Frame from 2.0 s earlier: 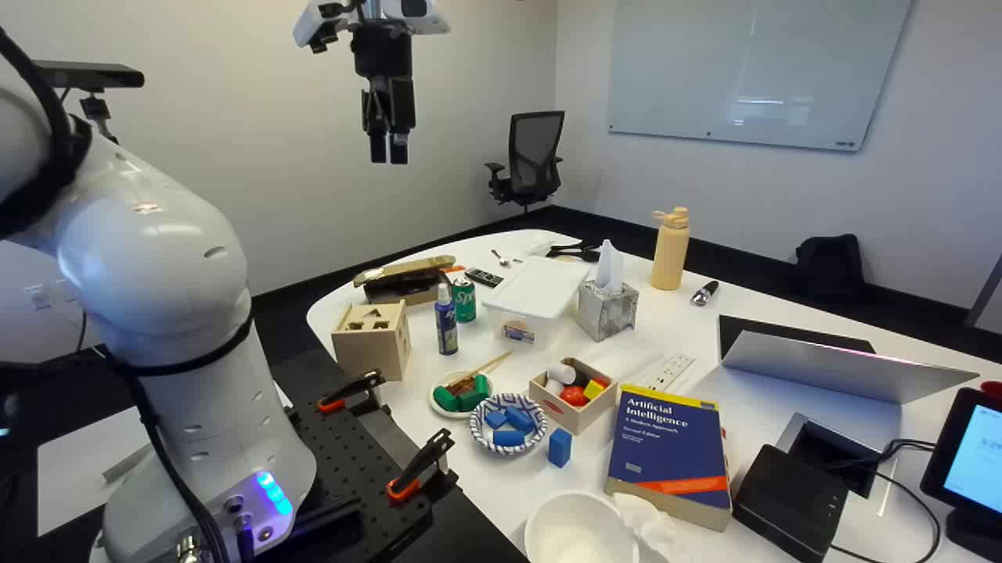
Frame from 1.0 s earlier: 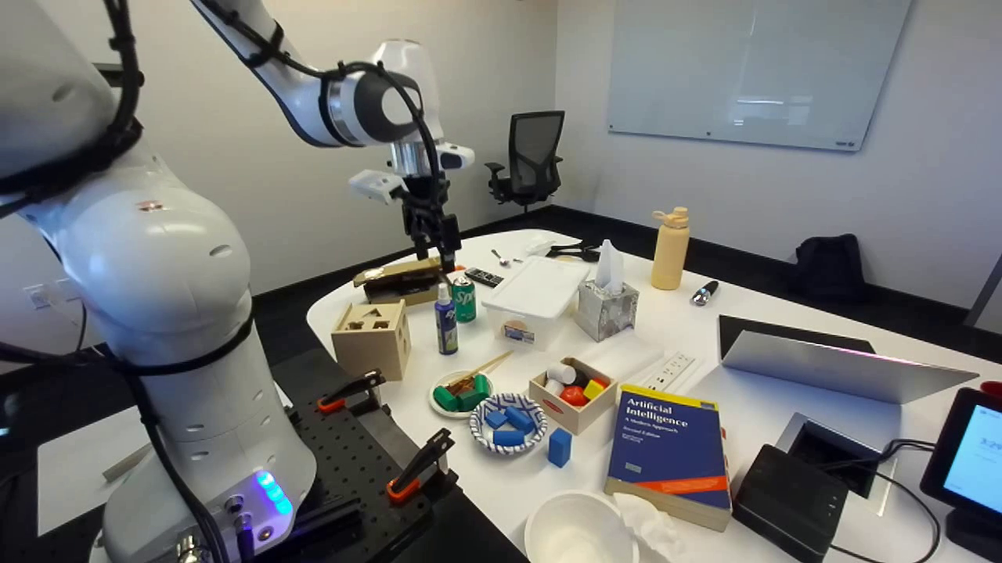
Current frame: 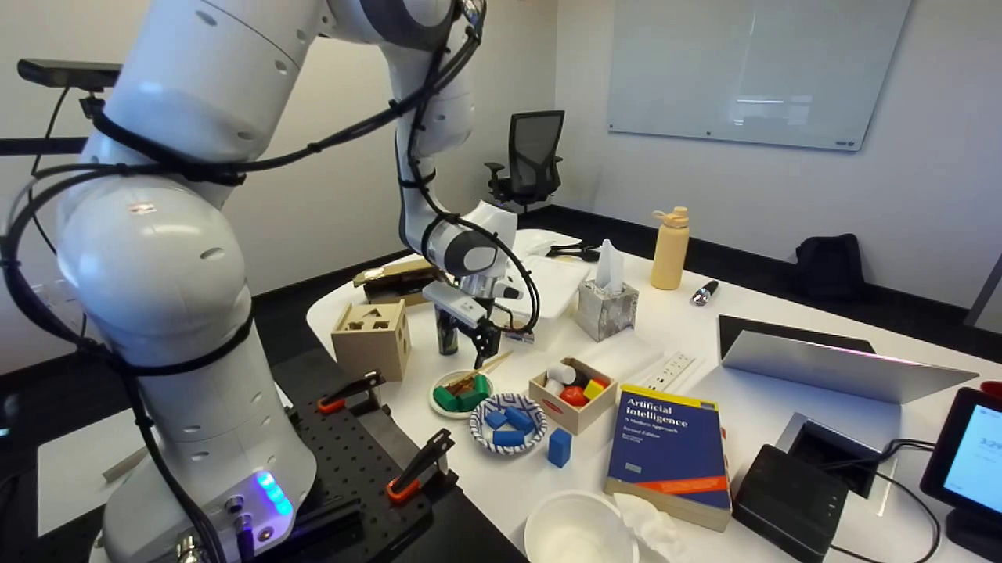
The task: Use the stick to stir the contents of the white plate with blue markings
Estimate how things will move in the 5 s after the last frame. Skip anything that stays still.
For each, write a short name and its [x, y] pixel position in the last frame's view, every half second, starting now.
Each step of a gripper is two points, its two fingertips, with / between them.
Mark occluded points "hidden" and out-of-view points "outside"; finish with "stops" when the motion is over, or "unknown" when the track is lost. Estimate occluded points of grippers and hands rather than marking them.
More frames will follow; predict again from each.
wooden stick: [478, 369] [478, 369] [478, 369] [478, 369] [478, 369] [480, 369] [484, 369] [486, 362] [488, 340] [486, 341] [463, 360]
gripper: [478, 366]/[449, 347] [470, 372]/[443, 354] [464, 379]/[441, 360] [462, 388]/[438, 369] [461, 388]/[443, 373] [456, 388]/[451, 384] [456, 387]/[453, 385] [458, 380]/[455, 378] [460, 354]/[457, 352] [454, 349]/[451, 345] [425, 354]/[424, 350]

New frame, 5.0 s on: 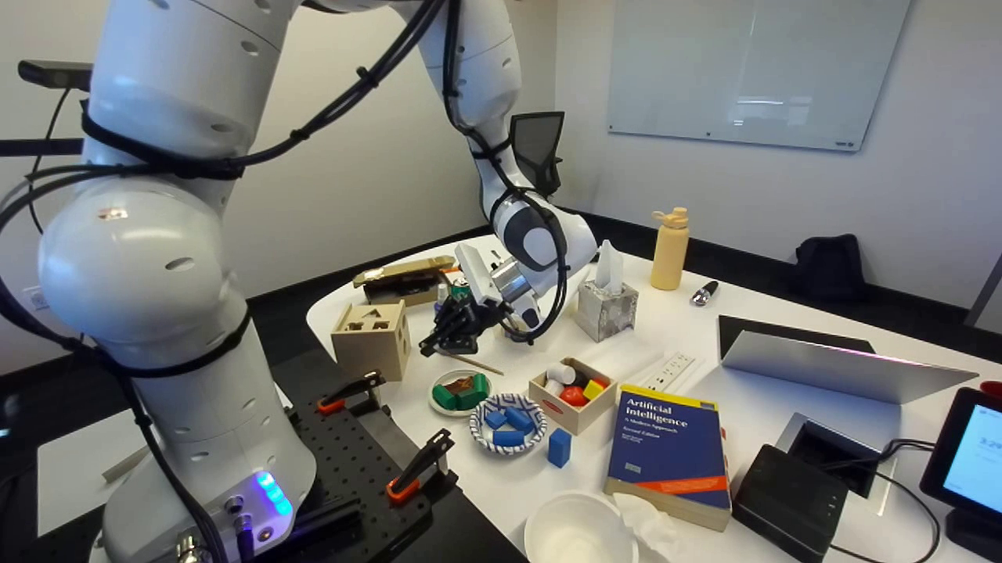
wooden stick: [463, 360] [452, 385] [460, 405] [475, 413] [478, 401] [467, 397] [459, 403] [469, 410] [484, 413] [491, 407] [483, 400]
gripper: [425, 354]/[424, 350] [405, 366]/[405, 361] [411, 390]/[412, 384] [431, 401]/[431, 396] [441, 385]/[441, 380] [425, 379]/[425, 373] [412, 384]/[414, 379] [423, 392]/[425, 386] [444, 400]/[446, 394] [453, 391]/[454, 385] [444, 381]/[445, 376]

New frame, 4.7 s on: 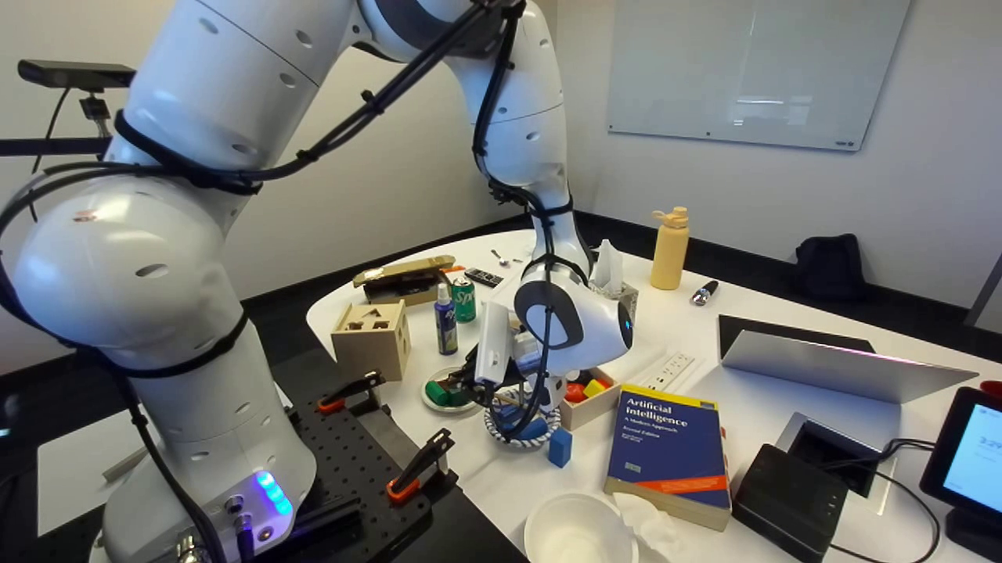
wooden stick: [490, 404] [477, 398] [475, 400] [478, 405] [479, 403] [472, 390] [463, 379] [463, 371] [462, 363] [450, 342] [452, 355]
white plate with blue markings: [521, 418] [512, 414] [510, 415] [511, 418] [514, 415] [510, 406] stops
gripper: [451, 387]/[452, 382] [436, 376]/[437, 371] [419, 381]/[421, 376] [426, 391]/[428, 386] [440, 385]/[442, 380] [431, 365]/[432, 360] [412, 362]/[414, 357] [414, 368]/[416, 363] [419, 355]/[420, 350] [410, 325]/[410, 321] [409, 357]/[408, 354]

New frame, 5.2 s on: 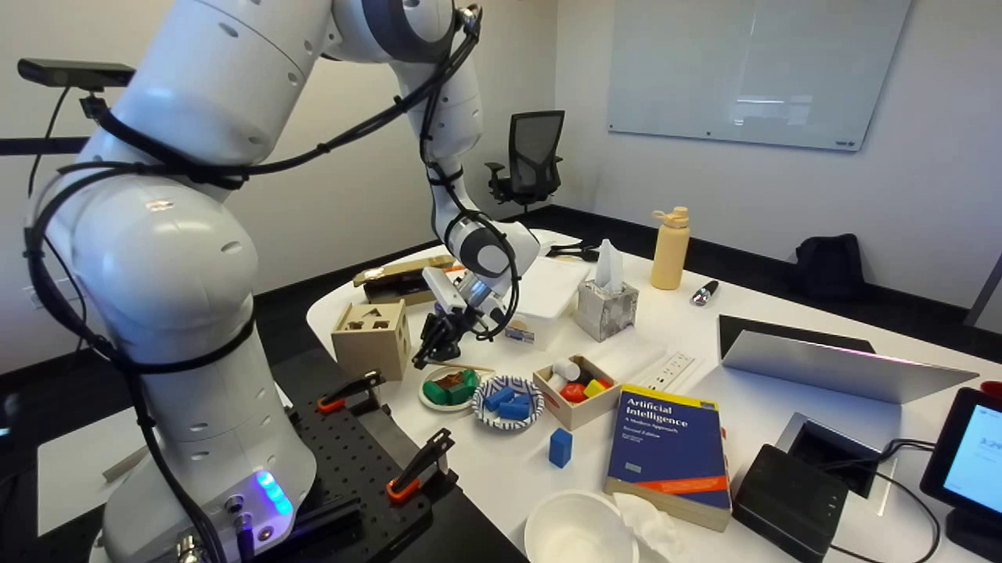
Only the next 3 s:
gripper: [418, 368]/[417, 364] [432, 370]/[430, 367] [435, 371]/[433, 368] [432, 382]/[430, 379] [432, 384]/[430, 381] [438, 387]/[427, 372] [454, 361]/[437, 338]

